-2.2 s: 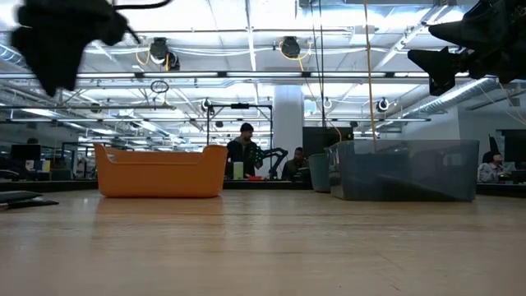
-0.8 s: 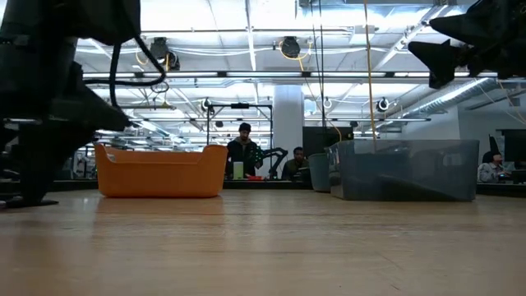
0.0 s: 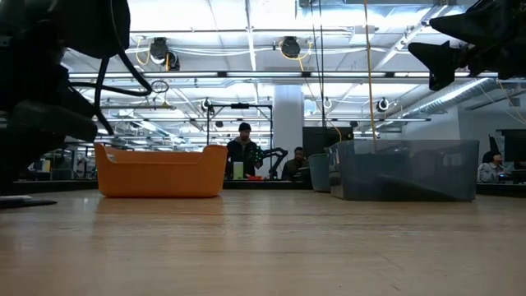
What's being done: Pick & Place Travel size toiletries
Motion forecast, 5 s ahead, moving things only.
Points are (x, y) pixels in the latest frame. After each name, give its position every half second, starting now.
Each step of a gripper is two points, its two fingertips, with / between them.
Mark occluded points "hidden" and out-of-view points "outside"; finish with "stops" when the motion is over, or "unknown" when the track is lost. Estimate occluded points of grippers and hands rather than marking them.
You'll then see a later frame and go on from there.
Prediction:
black comb in clear wrapper: (8, 198) (7, 198) (11, 198) (15, 199) (28, 195) (40, 191) (71, 158) (129, 104) (164, 101) (174, 119) (154, 141)
black comb: (26, 203) (24, 203) (28, 203) (33, 203) (103, 204) (154, 204) stops
robot's left gripper: outside outside outside outside (6, 197)/(15, 197) (43, 179)/(43, 179) (87, 145)/(87, 145) (140, 74)/(140, 74) (163, 87)/(163, 87) (175, 111)/(175, 111) (163, 136)/(163, 136)

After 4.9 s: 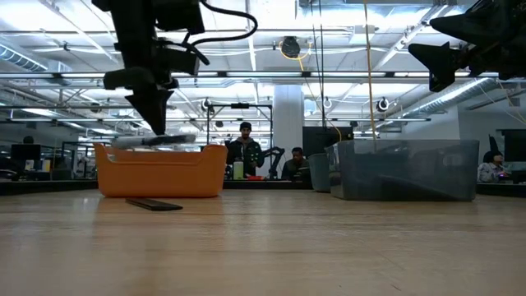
black comb: (154, 204) (154, 204) (154, 204) (154, 204) (154, 204) (133, 210) (112, 215) (99, 219) (99, 219) (101, 219) (105, 219)
robot's left gripper: (162, 135)/(162, 135) (167, 135)/(167, 135) (171, 131)/(168, 134) (198, 108)/(195, 103) (190, 157)/(187, 162) (168, 179)/(169, 183) (147, 216)/(142, 218) (159, 145)/(147, 133) outside outside outside

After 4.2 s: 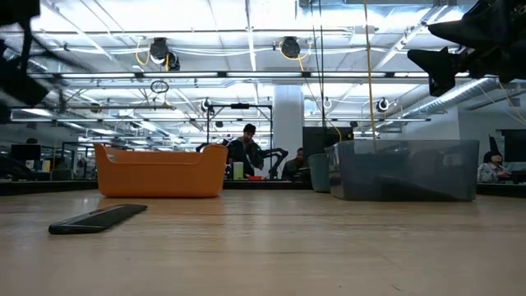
robot's left gripper: outside outside outside (109, 201)/(121, 198) (244, 83)/(247, 71) (268, 43)/(269, 34) (247, 35)/(247, 22) (181, 89)/(174, 74) (129, 86)/(118, 69) (113, 83)/(102, 66) (108, 75)/(103, 61)
robot's right gripper: (428, 49)/(408, 69) (428, 48)/(408, 68) (428, 48)/(408, 68) (428, 48)/(408, 68) (427, 50)/(408, 69) (426, 59)/(407, 78) (424, 63)/(406, 81) (419, 71)/(404, 89) (417, 60)/(403, 82) (417, 63)/(403, 85) (416, 83)/(404, 107)

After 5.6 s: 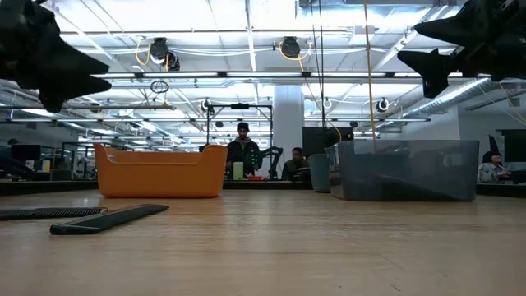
robot's left gripper: (113, 83)/(110, 69) (91, 22)/outside (92, 43)/(62, 25) (92, 51)/(64, 36) (92, 52)/(64, 37) (92, 54)/(64, 38) (93, 14)/outside (97, 29)/outside (86, 59)/(52, 16) (2, 187)/outside (19, 174)/outside
robot's right gripper: (415, 48)/(399, 70) (415, 47)/(399, 69) (435, 35)/(409, 60) (438, 39)/(411, 63) stops

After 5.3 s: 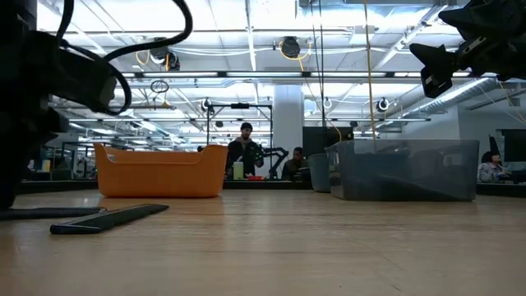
black comb: (109, 219) (109, 219) (134, 220) (148, 220) (162, 220) (164, 220) (166, 221) (170, 221) stops
black comb: (46, 213) (46, 213) (63, 214) (119, 211) (175, 208) (187, 207) (194, 208) (214, 209) (225, 210) stops
robot's left gripper: outside (51, 228)/(37, 236) (68, 229)/(66, 231) (149, 215)/(149, 215) (246, 174)/(246, 173) (168, 164)/(168, 164) (163, 210)/(163, 210) (212, 212)/(212, 212) (240, 225)/(241, 225) (247, 217)/(247, 217) (247, 217)/(248, 217)
robot's right gripper: (438, 38)/(411, 64) (438, 37)/(411, 63) (438, 37)/(411, 63) (432, 31)/(407, 58) (425, 35)/(401, 62) (420, 15)/(394, 42) (330, 67)/(315, 77) (280, 172)/(272, 163) (271, 191)/(265, 181) (269, 186)/(263, 177) (269, 185)/(263, 177)

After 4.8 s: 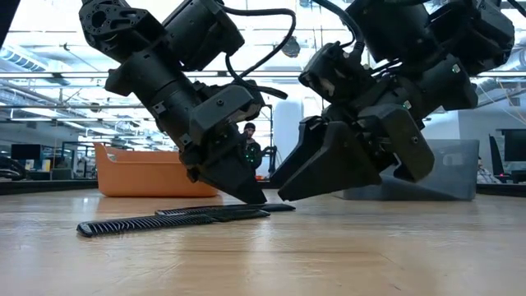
robot's left gripper: (247, 217)/(248, 217) (247, 217)/(248, 217) (247, 217)/(248, 216) (245, 218)/(245, 218) (245, 218)/(246, 218) (246, 218)/(246, 218) (246, 218)/(246, 218) (246, 218)/(246, 218) (246, 218)/(246, 218) (211, 194)/(211, 194) (160, 185)/(160, 183)
robot's right gripper: (269, 185)/(263, 177) (269, 185)/(263, 177) (264, 177)/(259, 170) (270, 169)/(264, 163) (270, 168)/(264, 164) (270, 168)/(264, 163) (268, 165)/(263, 161) (263, 157)/(259, 154) (262, 155)/(259, 154) (255, 138)/(253, 141) (243, 169)/(243, 166)

